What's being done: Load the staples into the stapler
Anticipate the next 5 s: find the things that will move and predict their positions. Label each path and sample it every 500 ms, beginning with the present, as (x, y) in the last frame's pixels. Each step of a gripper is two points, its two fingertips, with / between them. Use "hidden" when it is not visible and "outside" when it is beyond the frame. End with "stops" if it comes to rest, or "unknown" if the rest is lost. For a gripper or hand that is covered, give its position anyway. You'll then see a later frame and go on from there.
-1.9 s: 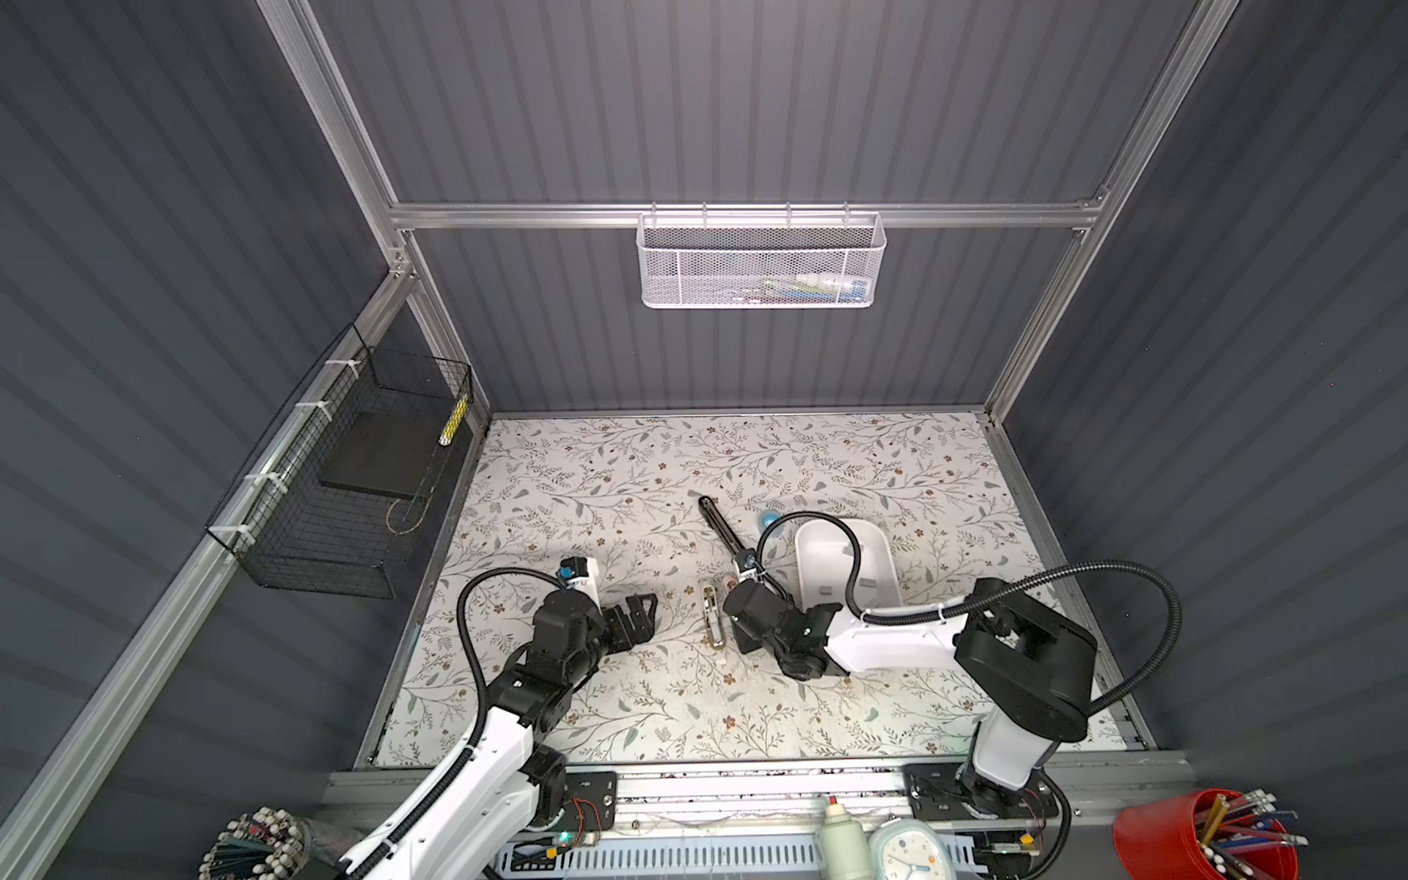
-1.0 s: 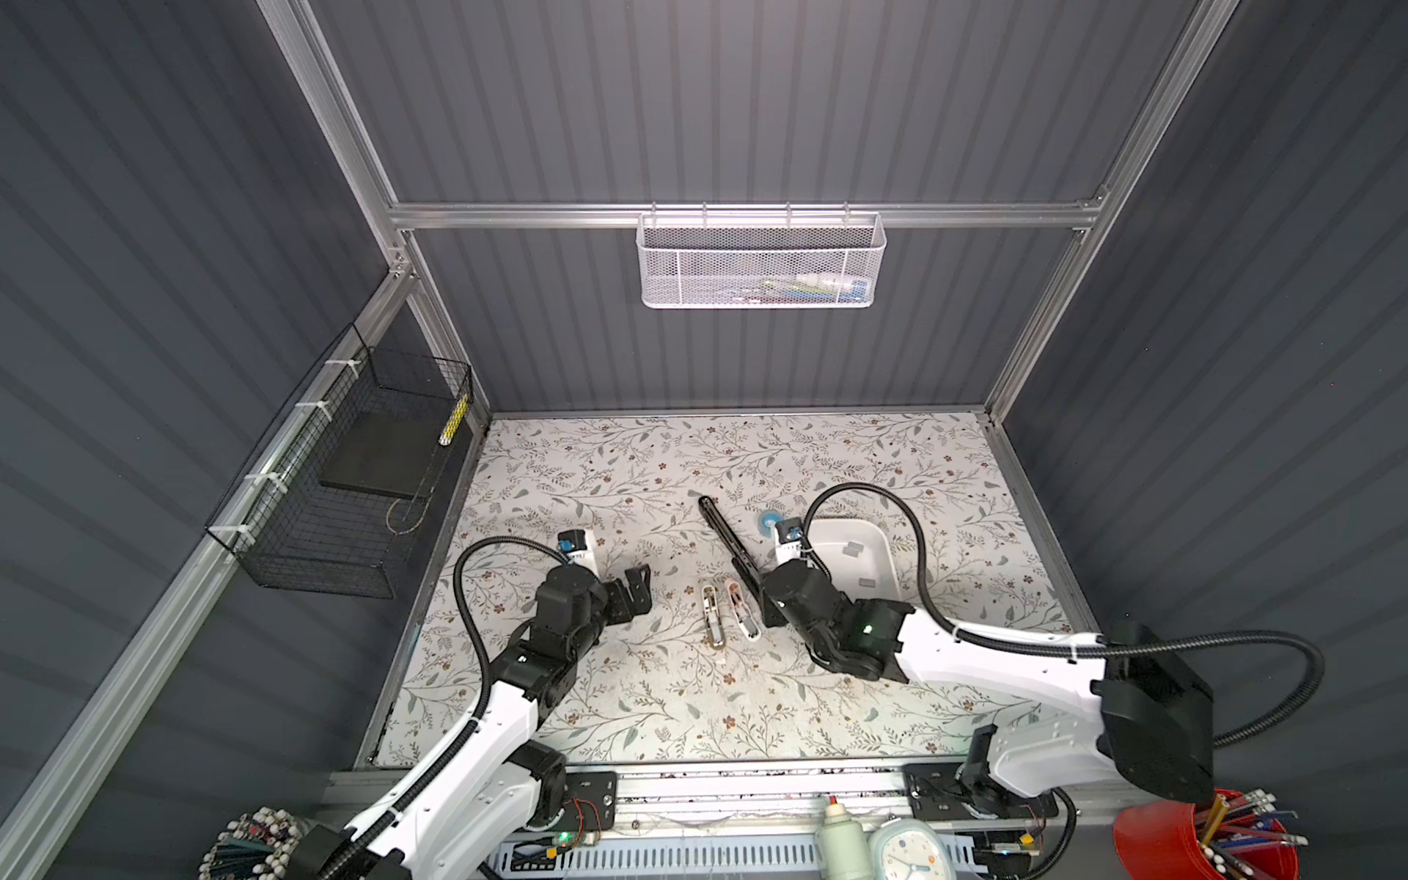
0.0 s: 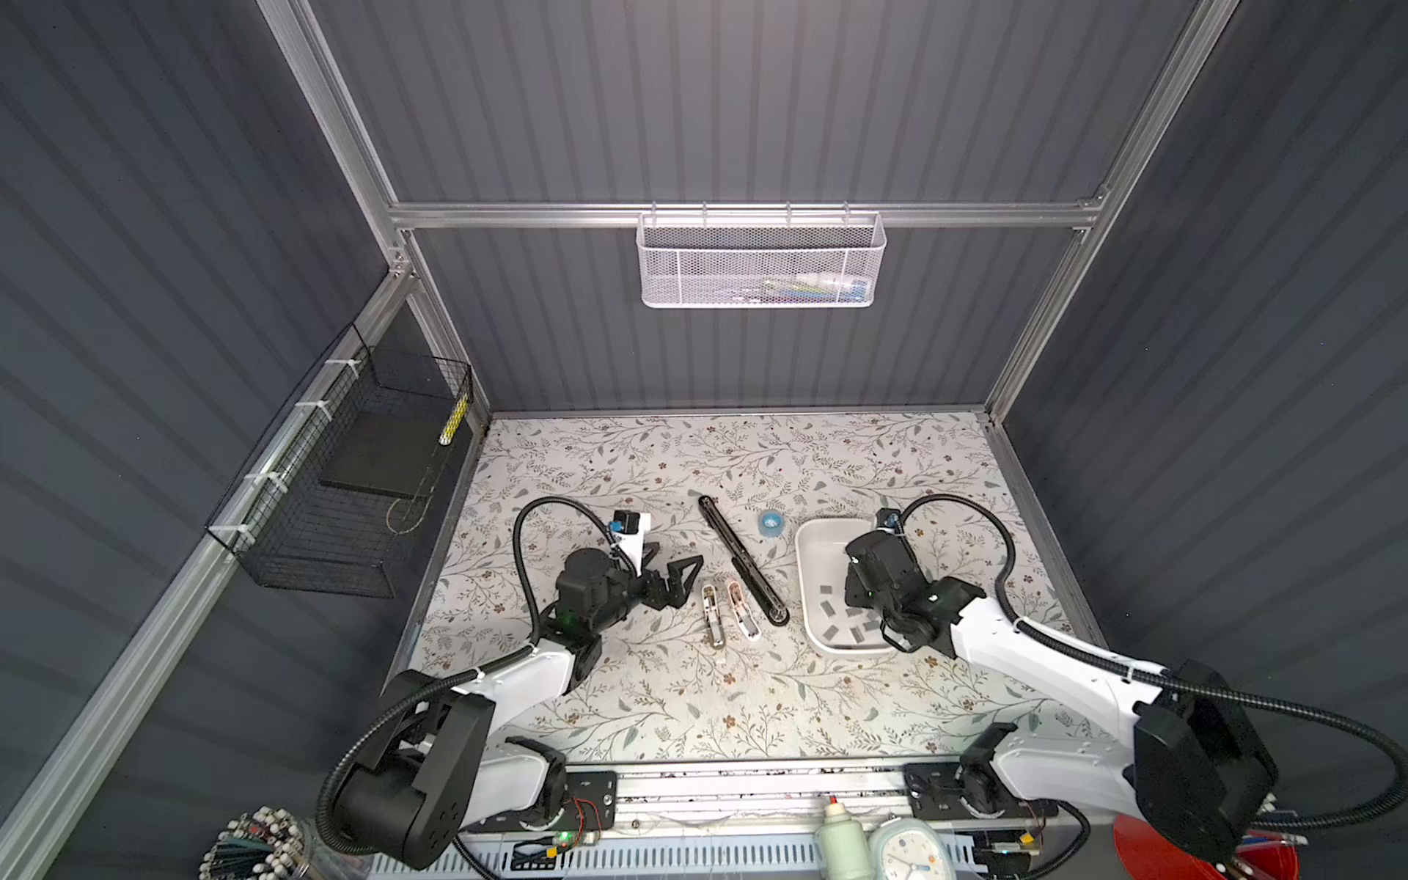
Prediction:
robot's left gripper: (660, 546)/(701, 559) (662, 495)/(707, 513) (671, 485)/(715, 504) stops

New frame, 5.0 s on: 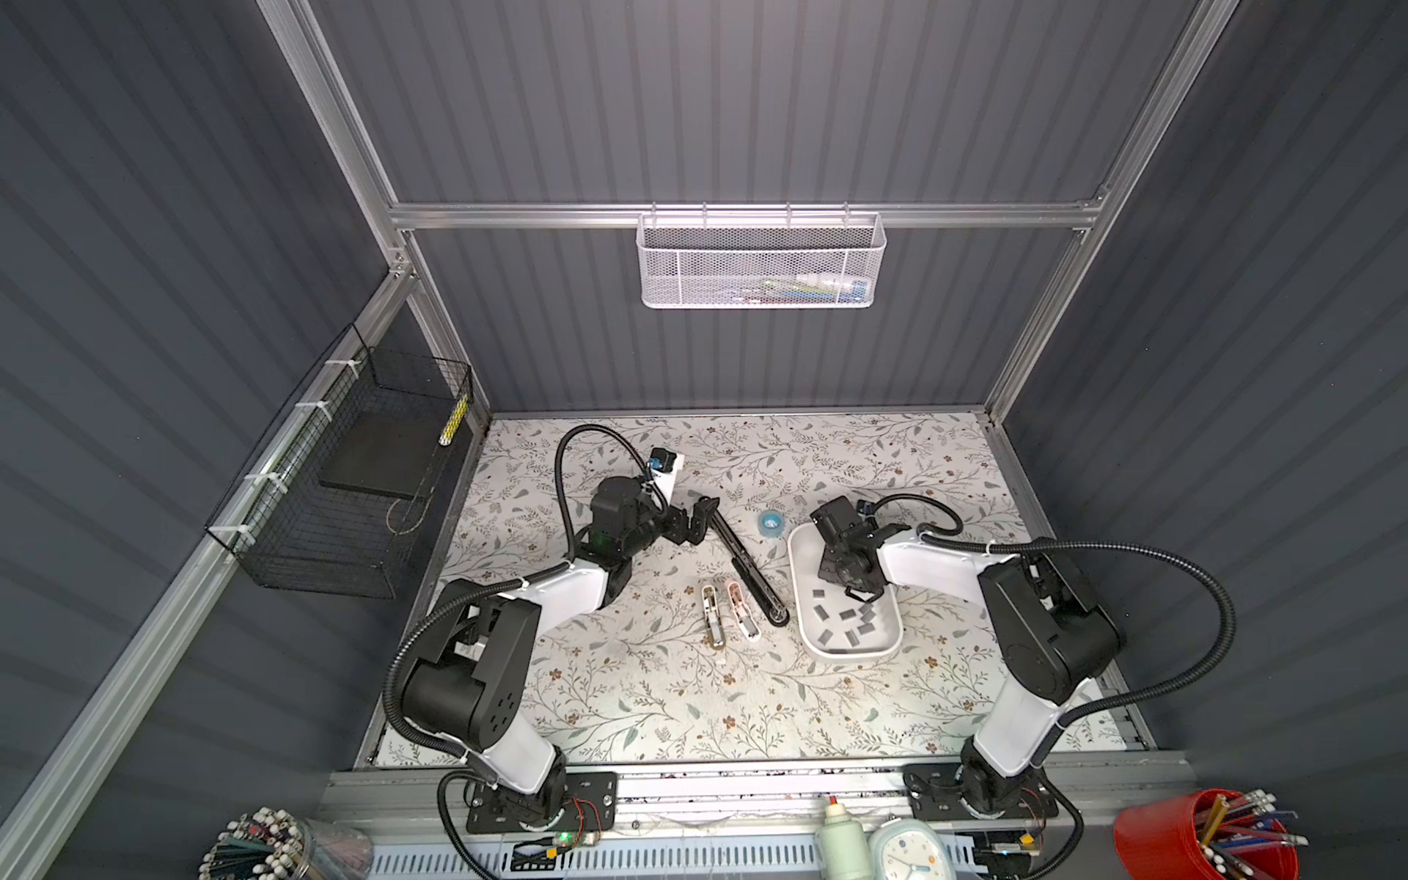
robot's left gripper: (674, 479)/(718, 500) (674, 481)/(718, 502) (666, 482)/(711, 499) (613, 552)/(665, 551) (591, 580)/(643, 570) stops
robot's right gripper: (839, 570)/(852, 573) (841, 569)/(850, 571) (846, 573)/(853, 575) (844, 539)/(851, 540) (807, 532)/(813, 531) (777, 557)/(781, 554) (764, 571)/(768, 568) stops

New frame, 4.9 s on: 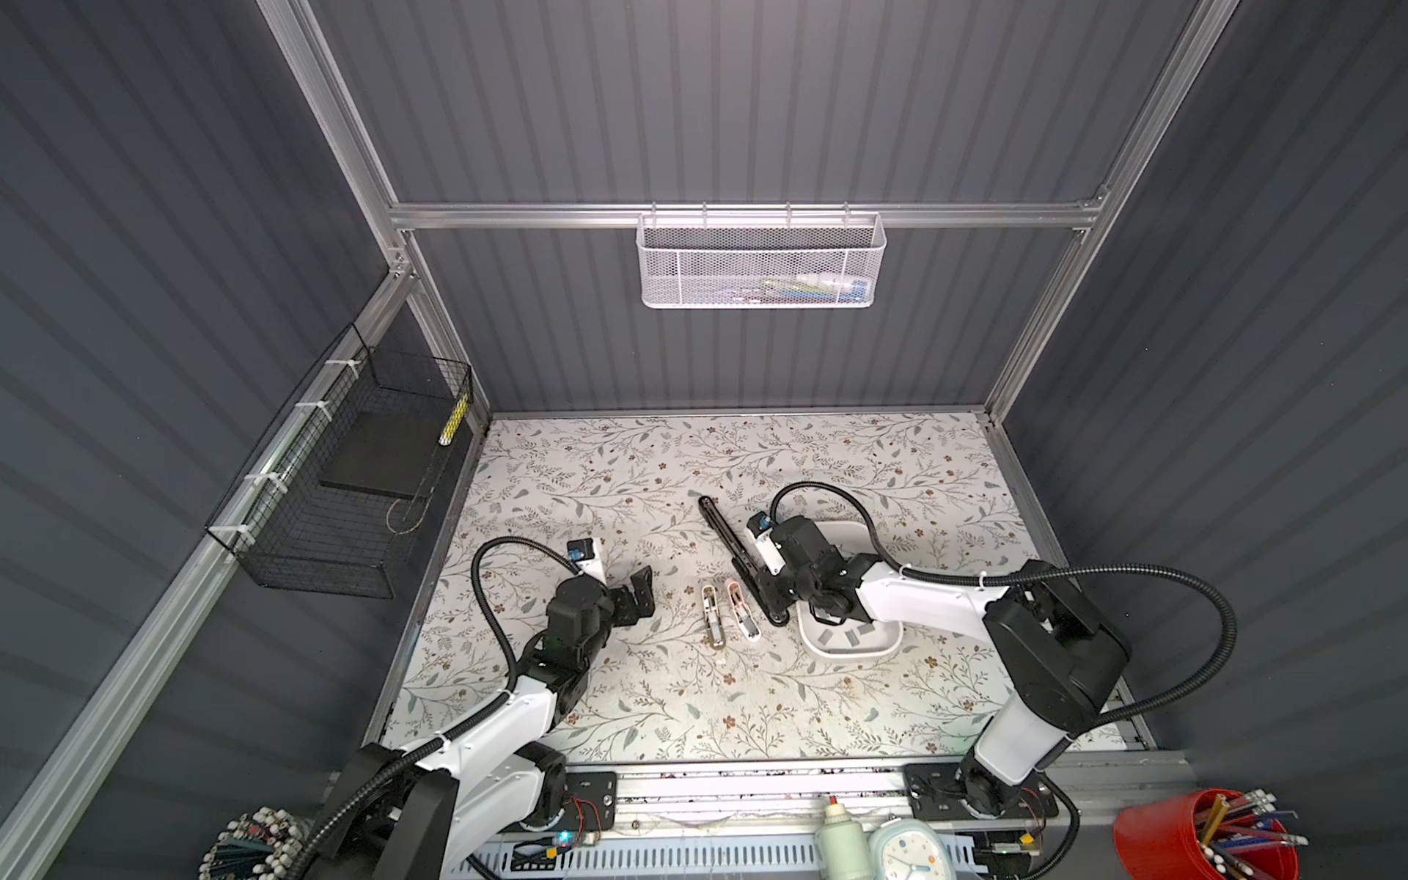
robot's right gripper: (758, 579)/(763, 576) (758, 581)/(763, 578) (763, 587)/(767, 584) (764, 591)/(771, 587) (765, 595)/(773, 590) (764, 600)/(775, 593) (766, 599)/(780, 590) (750, 633)/(775, 614) (694, 661)/(727, 637) (692, 664)/(729, 643) (701, 668)/(738, 648)

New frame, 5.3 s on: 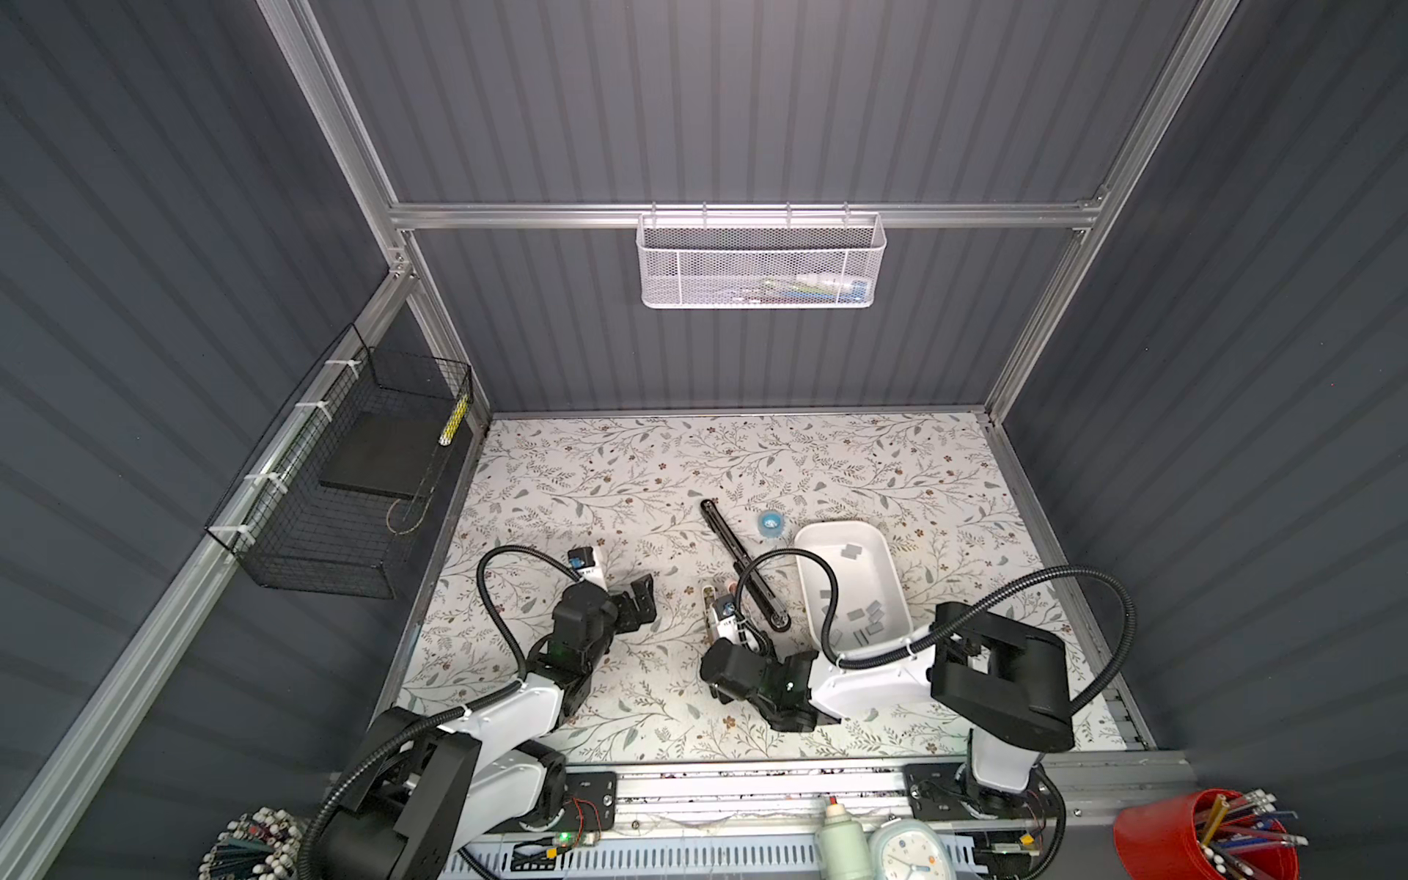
small beige stapler: (713, 616) (713, 616) (709, 616) (704, 618) (693, 628) (689, 631) stops
robot's left gripper: (601, 587)/(649, 578) (603, 587)/(652, 579) (607, 588)/(655, 580) (620, 586)/(667, 579) (628, 583)/(674, 578) (636, 599)/(680, 597) (639, 604)/(681, 604) (638, 608)/(680, 607) stops
robot's right gripper: (705, 658)/(740, 642) (705, 644)/(728, 634) (708, 641)/(722, 634) (700, 643)/(713, 635) (684, 651)/(697, 642) (685, 652)/(697, 643) (684, 651)/(697, 643) (691, 659)/(716, 642) (691, 646)/(710, 633) stops

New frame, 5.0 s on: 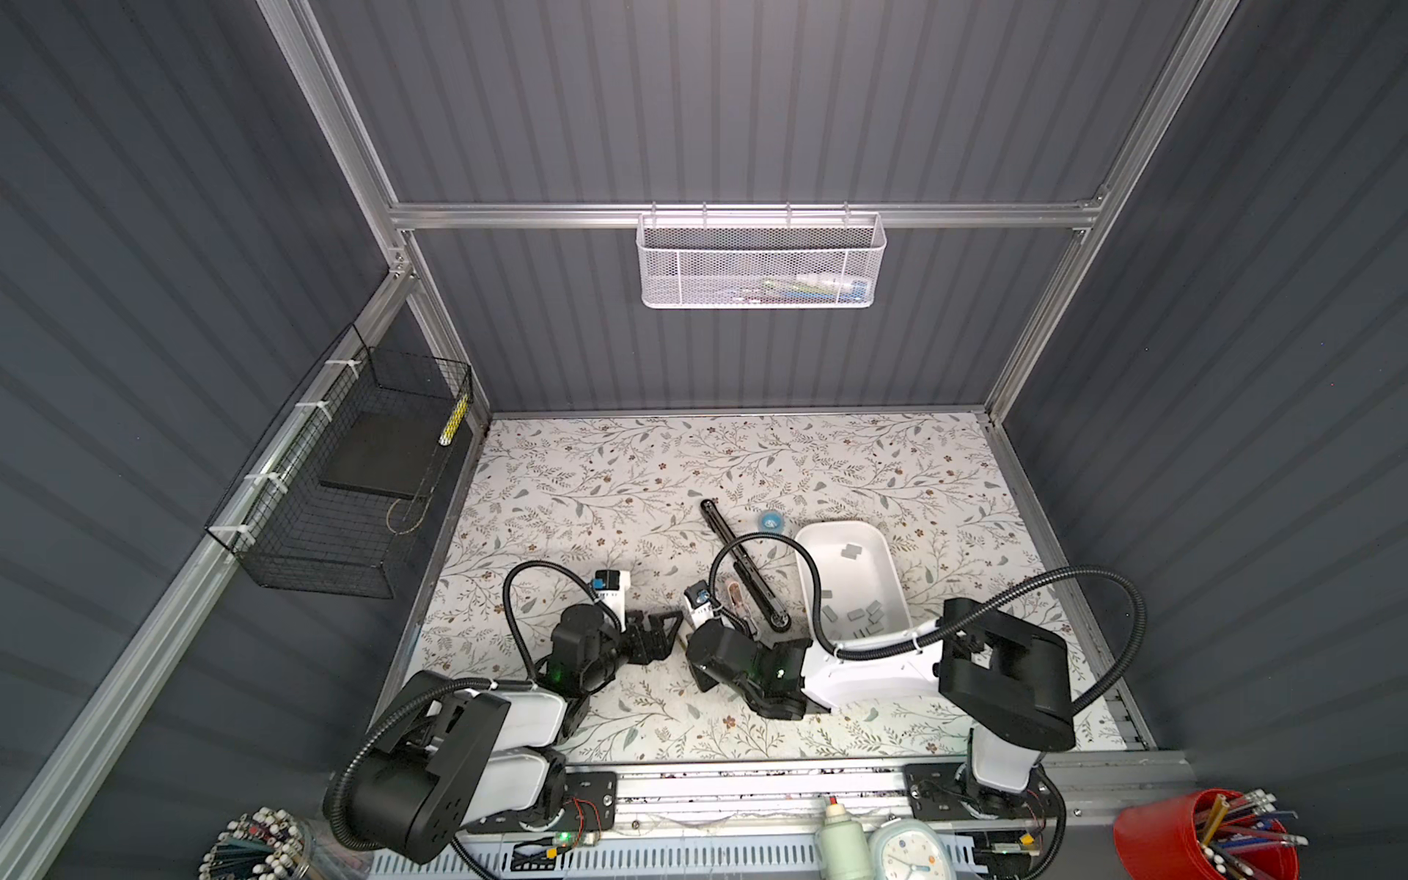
small beige stapler: (686, 638) (687, 638) (689, 638) (691, 640) (691, 640) (689, 638) (689, 638) (685, 638) (675, 636) (661, 634) (655, 630)
robot's left gripper: (644, 614)/(681, 615) (648, 616)/(685, 618) (654, 619)/(691, 623) (652, 625)/(689, 626) (653, 623)/(689, 624) (644, 613)/(688, 610) (609, 618)/(659, 605) (614, 626)/(662, 613) (616, 627)/(664, 615) (605, 627)/(654, 614) (584, 620)/(637, 603)
robot's right gripper: (688, 638)/(702, 630) (685, 638)/(699, 630) (689, 639)/(702, 632) (690, 639)/(703, 632) (687, 642)/(700, 636) (696, 644)/(716, 634) (712, 655)/(730, 646) (705, 650)/(721, 642) (682, 643)/(698, 634) (664, 627)/(678, 620) (684, 628)/(703, 617)

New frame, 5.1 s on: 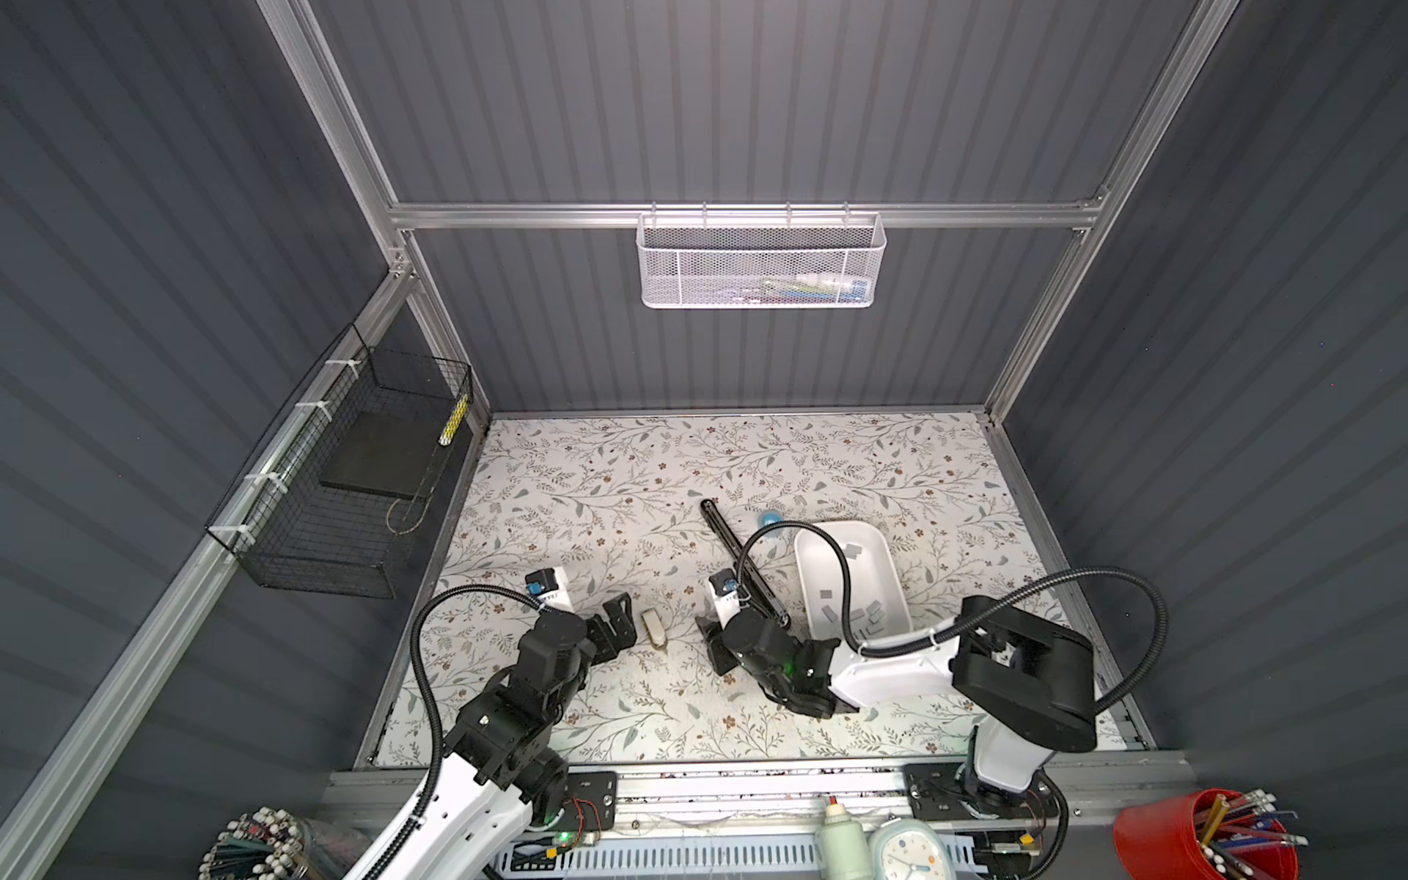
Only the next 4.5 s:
small pink stapler: hidden (744, 612) (744, 612) (741, 612) (737, 612) (731, 613) (714, 620) stops
robot's left gripper: (575, 616)/(628, 598) (579, 621)/(634, 606) (579, 620)/(634, 604) (581, 618)/(635, 604) (582, 617)/(636, 602) (583, 617)/(637, 602) (613, 593)/(664, 585) (626, 568)/(677, 564) (619, 579)/(672, 577) (627, 577)/(680, 579)
robot's right gripper: (696, 620)/(716, 608) (740, 625)/(763, 612) (741, 634)/(766, 619) (735, 633)/(760, 620) (732, 632)/(750, 622) (722, 637)/(736, 628) (706, 644)/(725, 631) (719, 653)/(738, 639) (712, 649)/(726, 639) (712, 649)/(725, 640)

